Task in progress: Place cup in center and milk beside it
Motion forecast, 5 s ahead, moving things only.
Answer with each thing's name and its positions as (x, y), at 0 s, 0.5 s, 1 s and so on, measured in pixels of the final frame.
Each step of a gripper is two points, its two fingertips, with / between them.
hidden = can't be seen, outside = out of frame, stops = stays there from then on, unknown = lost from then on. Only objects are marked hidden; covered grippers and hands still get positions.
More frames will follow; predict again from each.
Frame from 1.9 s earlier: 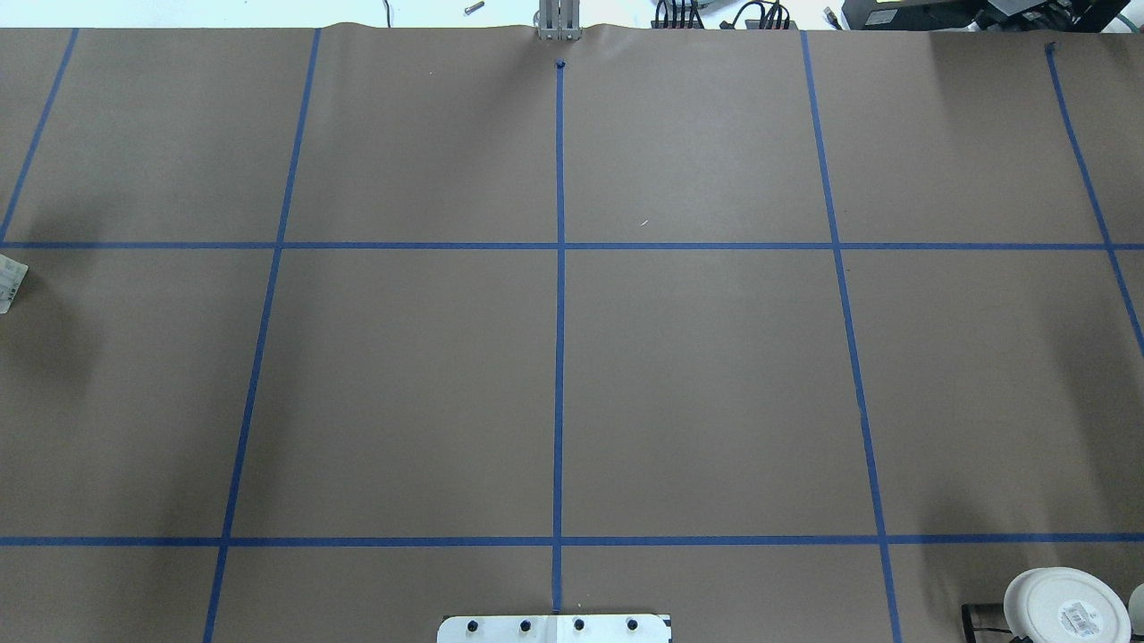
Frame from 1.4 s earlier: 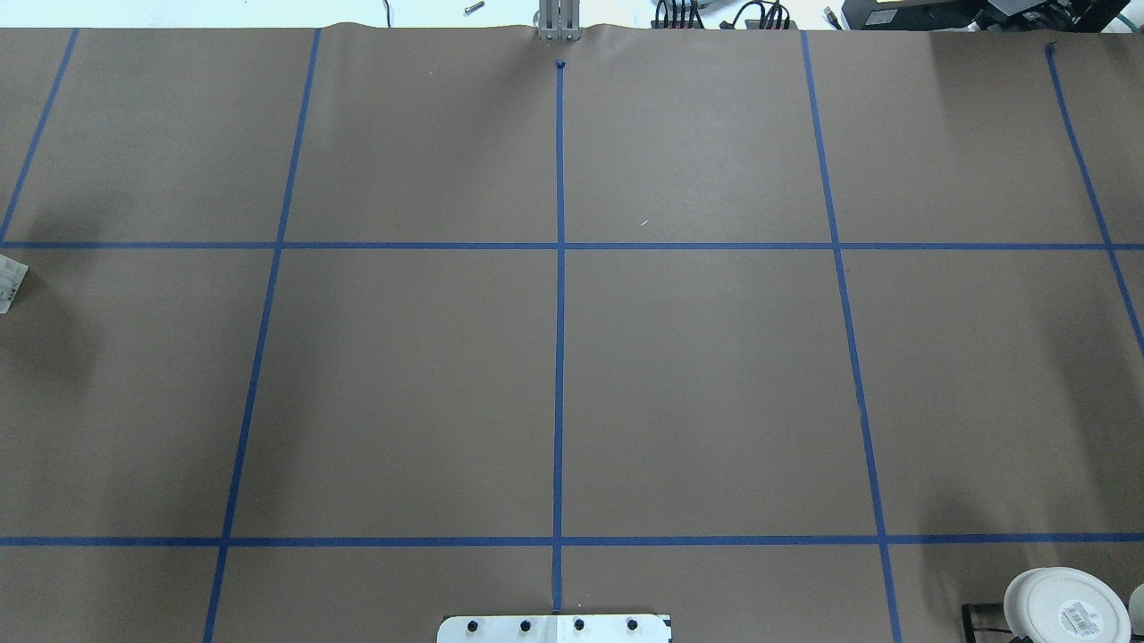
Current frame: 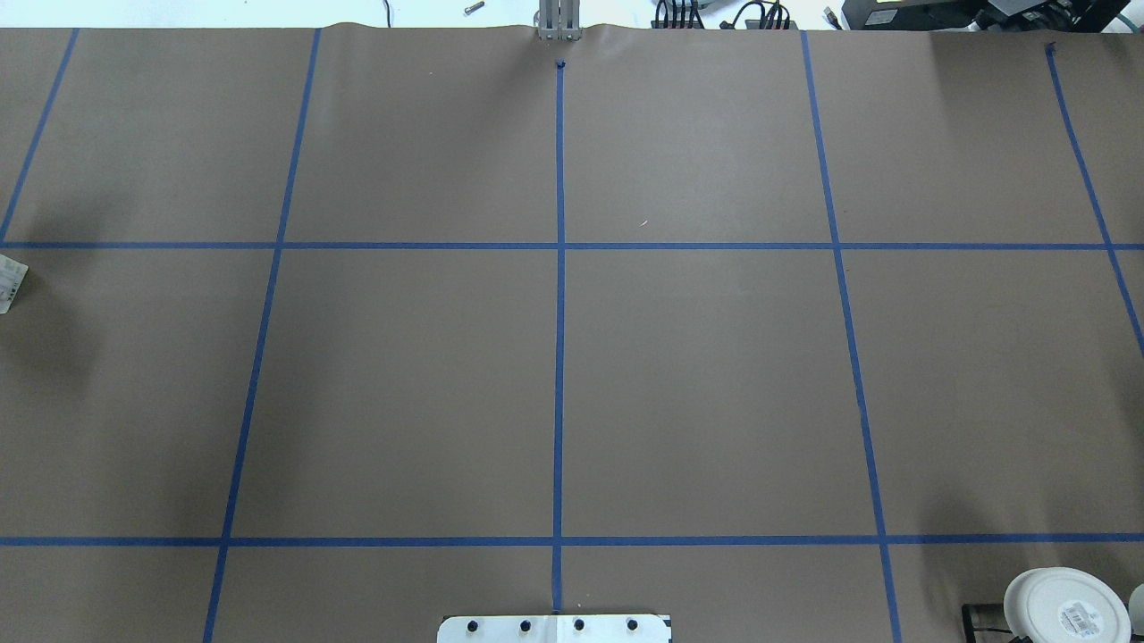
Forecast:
white mug: hidden hidden hidden hidden hidden (1094, 193) (956, 187) (733, 207) (595, 287) (536, 335) (550, 340)
robot's right gripper: outside outside outside outside outside outside (1034, 154)/(1037, 154) (748, 218)/(752, 219) (585, 310)/(588, 311) (566, 338)/(570, 340) (551, 305)/(582, 321)

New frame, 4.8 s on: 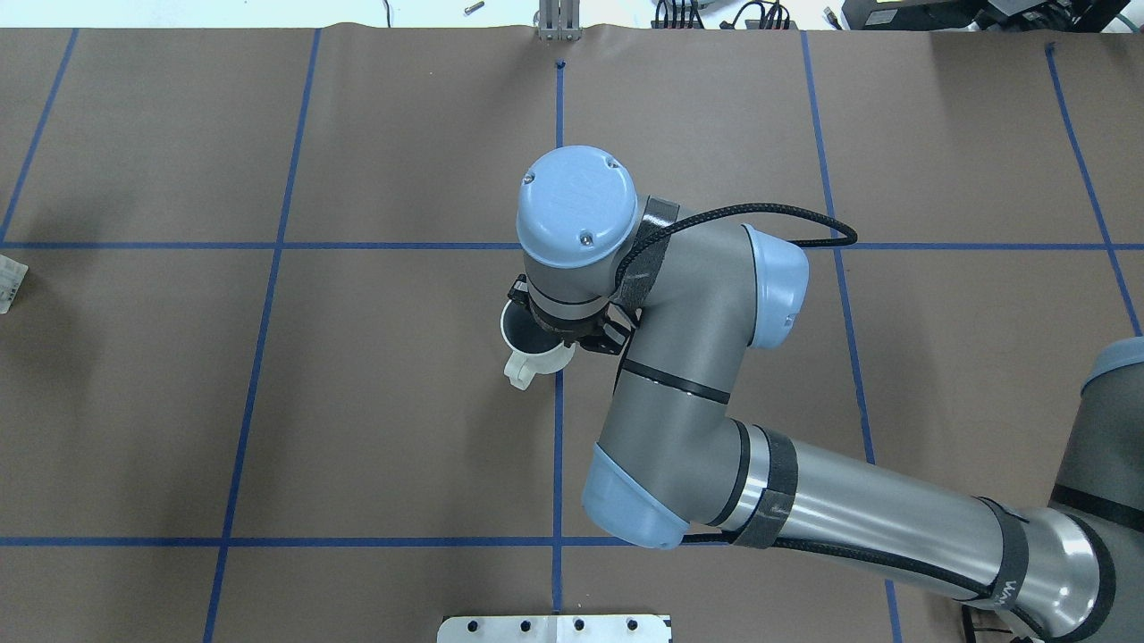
white mug: (536, 338) (563, 343) stops
blue and white milk carton: (5, 280) (5, 280) (5, 280) (5, 280) (5, 280) (5, 280) (5, 280) (10, 268) (14, 255) (25, 242) (29, 234)
robot's right gripper: (560, 326)/(575, 334) (566, 240)/(623, 266) (790, 140)/(872, 153) (1112, 158)/outside outside outside outside outside outside stops

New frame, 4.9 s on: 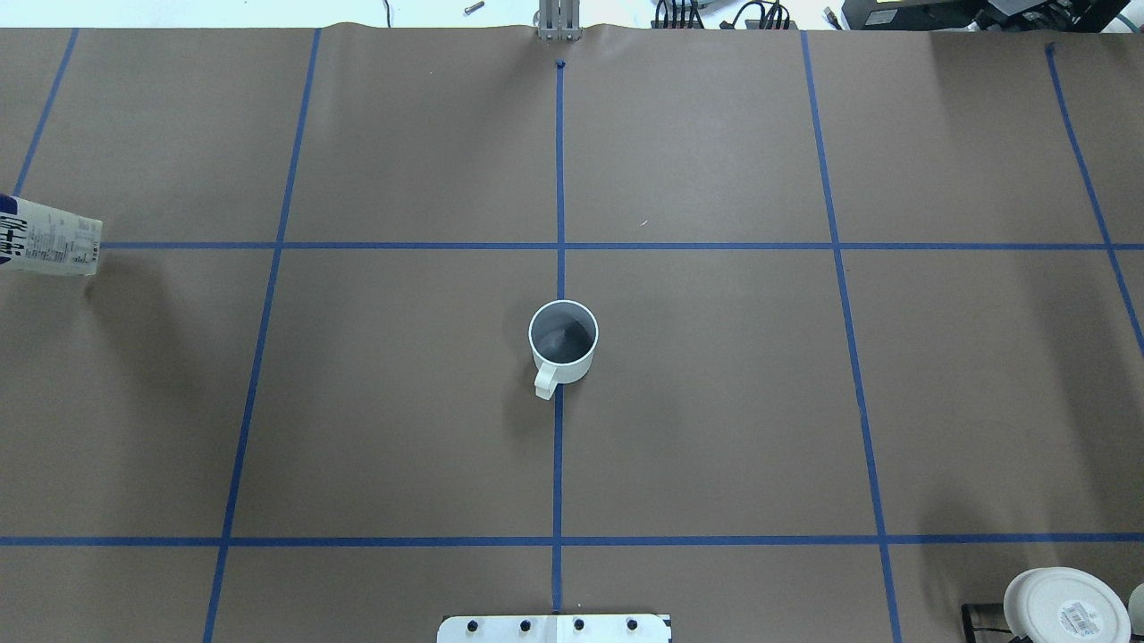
blue and white milk carton: (21, 234) (74, 232) (178, 232) (333, 261) (450, 300) (465, 320) (480, 341) (490, 332) (499, 322) stops
robot's left gripper: outside outside (152, 175)/(154, 176) (362, 210)/(365, 210) (444, 250)/(447, 251) (470, 283)/(473, 283) (473, 293)/(476, 293) (469, 288)/(478, 289) (442, 277)/(501, 285) (294, 184)/(365, 214) outside

